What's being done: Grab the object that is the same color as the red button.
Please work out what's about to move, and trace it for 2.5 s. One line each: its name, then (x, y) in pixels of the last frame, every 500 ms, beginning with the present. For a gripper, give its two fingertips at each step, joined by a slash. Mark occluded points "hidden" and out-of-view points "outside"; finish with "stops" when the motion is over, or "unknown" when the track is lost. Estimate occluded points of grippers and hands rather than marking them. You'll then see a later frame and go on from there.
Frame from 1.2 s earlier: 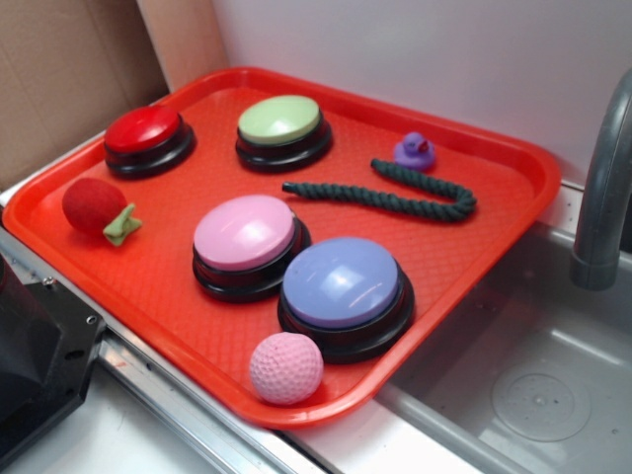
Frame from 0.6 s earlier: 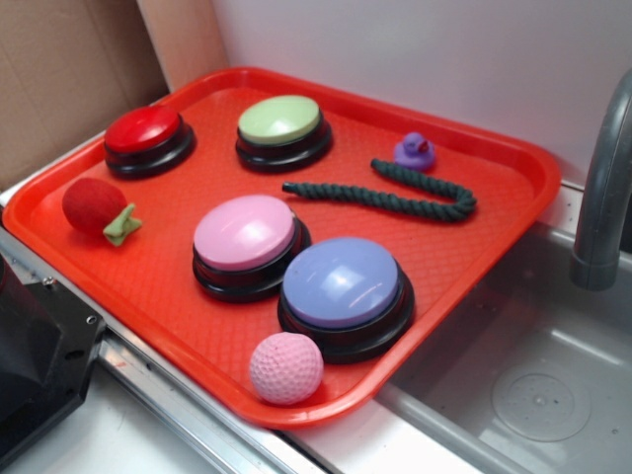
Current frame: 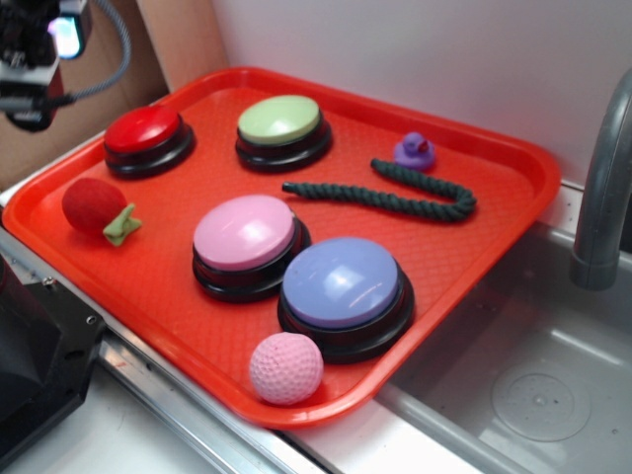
red plush strawberry: (100, 210) (100, 210) (100, 210) (100, 213) (101, 218) (133, 190)
black robot gripper: (36, 124)/(71, 55) (57, 181)/(101, 121) (72, 220)/(117, 173) (70, 238)/(108, 196) (75, 245)/(101, 201) (111, 221)/(133, 174)

